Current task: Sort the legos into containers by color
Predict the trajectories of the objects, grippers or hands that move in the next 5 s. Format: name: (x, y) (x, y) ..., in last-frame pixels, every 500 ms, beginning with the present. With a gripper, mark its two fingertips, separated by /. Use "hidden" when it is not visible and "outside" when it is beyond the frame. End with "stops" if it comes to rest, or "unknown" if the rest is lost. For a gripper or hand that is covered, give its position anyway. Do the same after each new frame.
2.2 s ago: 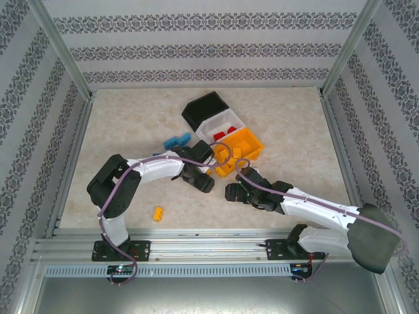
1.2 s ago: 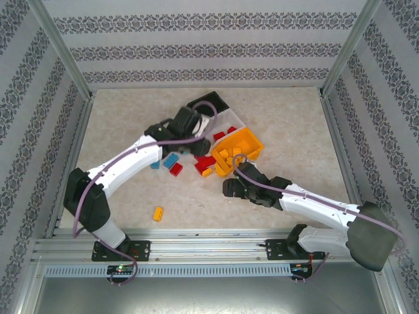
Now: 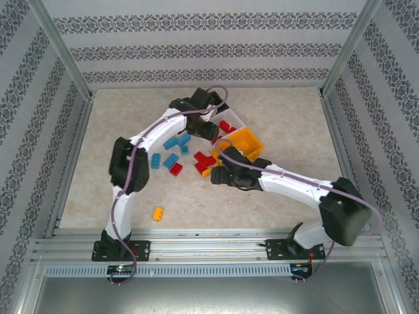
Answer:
yellow bin: (237, 151) (237, 151) (237, 151) (237, 151) (237, 151) (237, 151) (237, 151) (238, 150) (239, 147) (243, 143) (243, 143)
small yellow lego brick: (207, 173) hidden hidden hidden hidden hidden hidden hidden hidden (244, 142) (244, 142)
robot's left gripper: (201, 133)/(213, 136) (171, 147)/(186, 152) (160, 152)/(175, 157) (160, 152)/(175, 157) (152, 177)/(168, 180) (152, 205)/(168, 207) (154, 218)/(163, 219) (166, 200)/(170, 201) (159, 169)/(164, 169) (183, 148)/(188, 148) (236, 127)/(240, 128)
robot's right gripper: (216, 177)/(234, 179) (199, 174)/(214, 175) (204, 173)/(213, 174) (211, 175)/(213, 176) (225, 155)/(227, 156) (231, 146)/(243, 149) (218, 175)/(233, 174) (217, 180)/(230, 179) (223, 178)/(227, 178) (226, 176)/(228, 176) (252, 162)/(256, 163)

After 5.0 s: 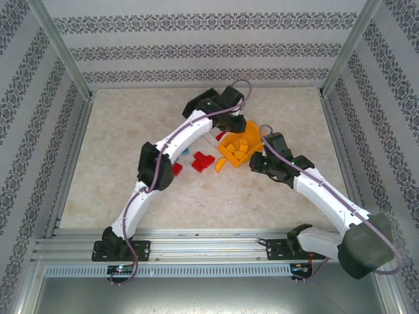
red lego brick: (176, 169) (176, 169) (176, 169) (177, 171) (177, 172) (177, 173) (181, 171) (199, 138) (216, 123) (220, 127) hidden
robot's left gripper: (236, 127)/(240, 128) (221, 131)/(234, 133) (169, 155)/(184, 158) (173, 157)/(187, 159) (174, 164)/(187, 167) (174, 171)/(186, 173) (178, 173)/(184, 174) (195, 127)/(201, 127) (214, 116)/(221, 115) (202, 115)/(216, 114) (162, 157)/(177, 158)
robot's right gripper: (252, 162)/(256, 163) (228, 170)/(243, 172) (212, 163)/(225, 164) (219, 165)/(222, 165) (242, 140)/(245, 141) (242, 137)/(253, 140) (229, 148)/(242, 150) (234, 157)/(246, 159) (238, 159)/(251, 161) (224, 160)/(238, 161) (198, 161)/(212, 161)

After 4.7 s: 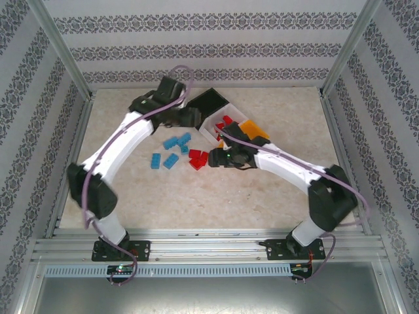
red lego brick: (204, 158) hidden hidden hidden (220, 124) stops
red lego brick: (194, 154) (193, 154) (191, 154) (190, 154) hidden hidden (194, 145) (206, 126) (223, 119) stops
robot's left gripper: (180, 119)/(195, 119) (159, 165)/(174, 167) (161, 162)/(176, 163) (175, 165)/(189, 166) (181, 159)/(196, 159) (185, 151)/(198, 152) (187, 154)/(196, 155) (200, 118)/(209, 118) (209, 122)/(222, 120) (155, 138)/(173, 136) (142, 158)/(160, 156)
robot's right gripper: (212, 161)/(226, 161) (195, 161)/(209, 161) (203, 159)/(210, 160) (221, 126)/(229, 128) (224, 126)/(238, 129) (219, 150)/(233, 151) (210, 161)/(225, 162) (224, 168)/(239, 169) (225, 170)/(241, 171) (198, 169)/(215, 167) (191, 166)/(206, 163)

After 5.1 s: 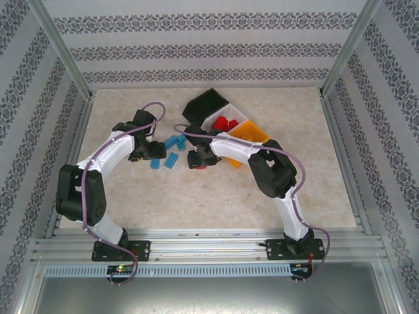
black bin: (206, 107) (206, 107) (206, 107) (210, 111) (225, 124) (231, 130) stops
white bin: (223, 124) (223, 124) (223, 124) (227, 130) (237, 146) (242, 153) stops
yellow bin: (243, 143) (243, 143) (243, 143) (246, 151) (253, 172) (256, 181) stops
red lego brick: (223, 122) hidden (223, 122) (226, 130) hidden (243, 152) stops
small yellow lego brick: hidden (244, 142) (244, 142) (247, 149) (255, 169) (259, 178) (259, 178) (259, 178) hidden hidden hidden
yellow lego brick: hidden (247, 144) (247, 144) (248, 154) (254, 177) (257, 187) stops
curved yellow lego piece: hidden (255, 145) (255, 145) (258, 151) (266, 173) (269, 183) stops
red lego brick: (219, 128) hidden (219, 128) (219, 133) (228, 148) (233, 154) stops
red lego brick: (220, 124) hidden (220, 124) (223, 131) hidden (240, 152) stops
red lego brick: (223, 121) hidden (223, 122) (227, 131) hidden (245, 150) stops
red lego brick: (200, 165) hidden (221, 116) (229, 130) (240, 150) (244, 158) stops
blue lego brick: (156, 161) (156, 161) (156, 161) (156, 161) (158, 154) (193, 137) (228, 130) (238, 132) stops
robot's left gripper: (143, 157)/(161, 156) (145, 160)/(162, 159) (147, 165)/(161, 164) (151, 165)/(159, 165) (153, 161)/(160, 160) (196, 128)/(202, 128) (224, 132)/(231, 131) (222, 129)/(234, 128) (175, 146)/(191, 146) (166, 165)/(181, 166) (164, 165)/(179, 168)
robot's right gripper: (194, 165)/(205, 163) (203, 147)/(213, 146) (217, 107)/(230, 108) (218, 122)/(232, 124) (229, 148)/(243, 150) (239, 141)/(255, 144) (249, 155)/(266, 160) (249, 159)/(266, 164) (243, 164)/(261, 168) (234, 172)/(252, 174) (234, 172)/(252, 174)

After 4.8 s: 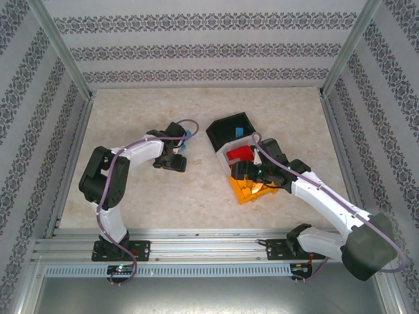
blue lego brick: hidden hidden (173, 156) (174, 163) (194, 157) (228, 134) (239, 127) stops
robot's left gripper: (165, 166)/(180, 169) (166, 161)/(180, 164) (165, 155)/(179, 158) (173, 159)/(177, 160) (188, 160)/(193, 160) (230, 134)/(234, 133) (234, 120)/(244, 119) (187, 137)/(200, 139) (174, 149)/(186, 151) (174, 144)/(185, 146) (180, 148)/(186, 149)
robot's right gripper: (234, 172)/(252, 174) (234, 172)/(252, 175) (233, 173)/(251, 175) (233, 173)/(251, 175) (240, 167)/(258, 170) (252, 164)/(270, 170) (252, 166)/(270, 172) (242, 171)/(260, 175) stops

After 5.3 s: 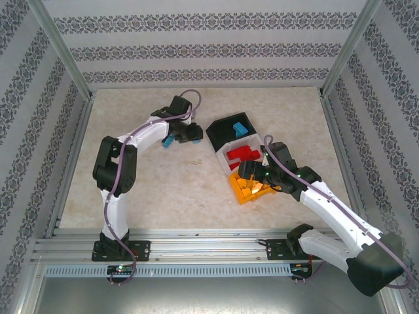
small blue lego brick: (196, 139) (227, 125) (228, 125) (229, 127) (231, 132) hidden hidden hidden hidden hidden hidden
robot's left gripper: (194, 138)/(200, 137) (225, 123)/(230, 122) (227, 123)/(233, 122) (226, 123)/(232, 122) (222, 125)/(233, 123) (191, 131)/(205, 131) (147, 153)/(164, 153) (135, 155)/(153, 154) (130, 155)/(150, 154) stops
robot's right gripper: (242, 169)/(260, 173) (244, 168)/(262, 172) (248, 169)/(266, 174) (247, 171)/(265, 175) (247, 171)/(265, 176) (237, 187)/(256, 188) (217, 174)/(239, 173) (185, 142)/(205, 136) (180, 137)/(199, 129) (179, 139)/(197, 132) (177, 138)/(194, 132)

